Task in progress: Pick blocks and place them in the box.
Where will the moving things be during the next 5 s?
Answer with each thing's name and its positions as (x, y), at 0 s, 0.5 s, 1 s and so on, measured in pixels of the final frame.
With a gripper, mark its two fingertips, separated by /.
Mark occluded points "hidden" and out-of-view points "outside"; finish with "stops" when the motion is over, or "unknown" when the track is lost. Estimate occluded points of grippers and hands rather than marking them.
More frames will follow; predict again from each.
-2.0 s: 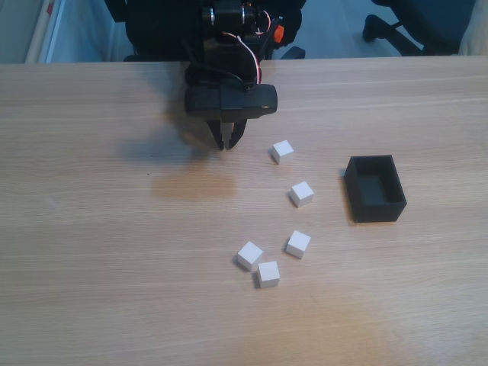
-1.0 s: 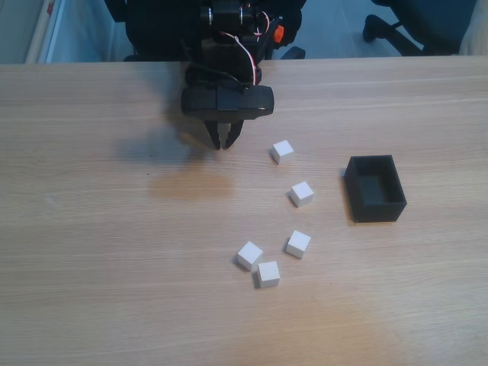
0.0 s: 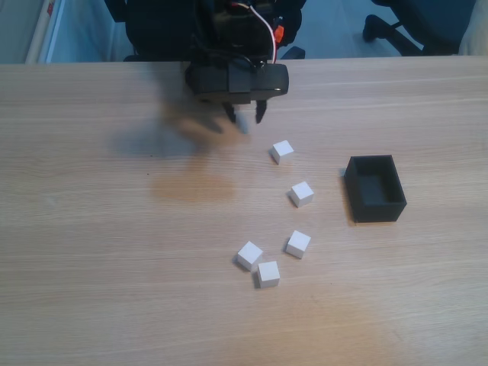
white cube: (283, 152) (283, 152) (283, 152) (283, 152) (283, 152) (282, 153) (277, 153) (295, 150) (347, 151) (365, 172) (375, 184)
gripper: (236, 123)/(250, 123) (255, 128)/(282, 125) (266, 135)/(293, 129) (273, 145)/(299, 138) (269, 159)/(295, 153) (267, 165)/(292, 160) (268, 164)/(276, 163) (293, 158)/(301, 156) (348, 162)/(358, 159) (389, 160)/(406, 152) (326, 155)/(349, 150)

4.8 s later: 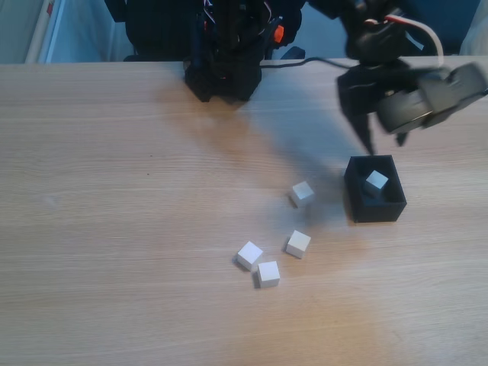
white cube: (301, 194) (301, 194) (301, 194) (301, 194) (301, 194) (301, 196) (345, 183) (391, 169) (377, 193) (373, 199) (373, 199)
gripper: (374, 158)/(393, 151) (295, 146)/(317, 140) (299, 169)/(320, 161) (297, 191)/(318, 183) (292, 198)/(313, 191) (293, 206)/(309, 201) (315, 202)/(323, 199) (393, 178)/(401, 173) (375, 184)/(399, 172) (293, 201)/(316, 197) (305, 218)/(330, 220)

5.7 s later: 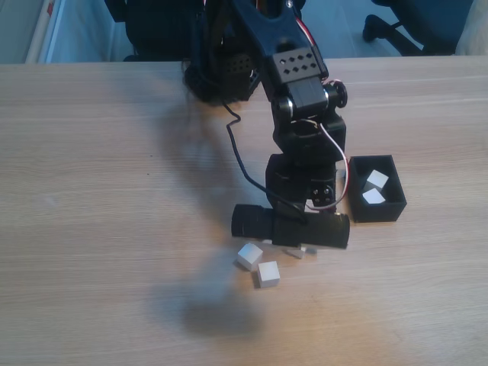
white cube: (298, 244) (298, 244) hidden hidden hidden (373, 157) (379, 170) (385, 182) stops
gripper: (299, 241)/(323, 245) (290, 243)/(314, 248) (289, 247)/(311, 253) (292, 246)/(301, 248) (326, 190)/(336, 190) (375, 157)/(385, 155) (377, 163)/(398, 159) (266, 162)/(278, 160) (258, 198)/(272, 194) (249, 233)/(283, 224) (231, 261)/(265, 252)

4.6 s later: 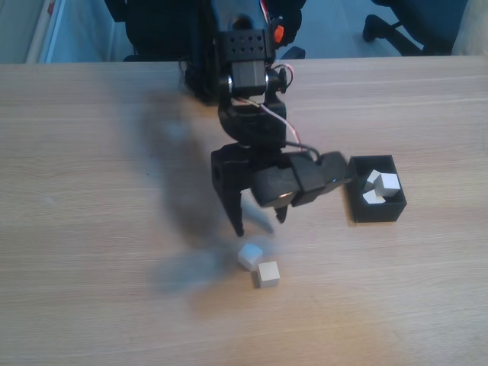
white cube: (249, 255) (249, 256) (248, 256) (248, 257) (301, 214) (355, 172) (373, 167) (369, 181) stops
gripper: (245, 240)/(279, 231) (230, 265)/(263, 256) (240, 268)/(267, 261) (242, 265)/(251, 262) (273, 238)/(282, 235) (350, 178)/(359, 174) (368, 171)/(377, 169) (368, 165)/(392, 161) (323, 173)/(345, 172) (274, 199)/(304, 193) (269, 249)/(301, 242)

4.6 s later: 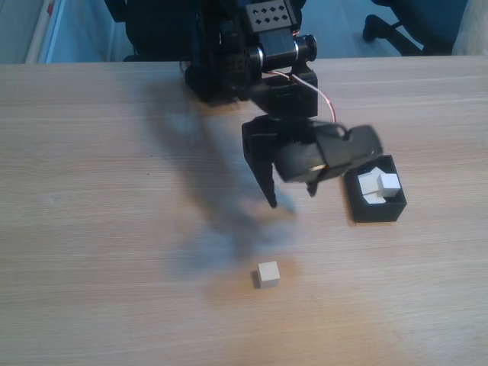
white cube: (268, 274) (268, 274) (268, 274) (268, 274) (289, 248) (314, 215) (339, 182) (357, 163) (370, 153) (377, 159) (380, 169)
gripper: (279, 210)/(310, 202) (261, 255)/(295, 249) (260, 271)/(293, 266) (256, 285)/(286, 281) (254, 288)/(271, 286) (266, 273)/(276, 271) (326, 196)/(335, 193) (360, 166)/(370, 164) (366, 159)/(375, 159) (372, 156)/(395, 155) (357, 155)/(372, 151)

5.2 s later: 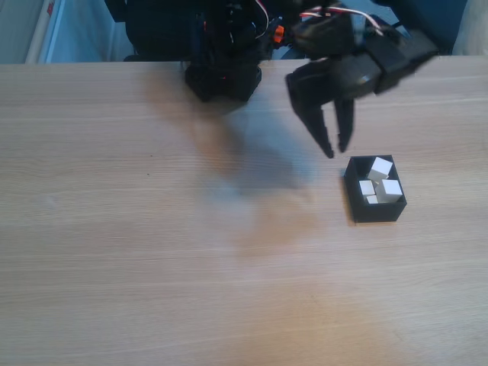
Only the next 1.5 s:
gripper: (338, 159)/(342, 157) (277, 167)/(277, 167) (230, 163)/(230, 163) (229, 149)/(229, 149)

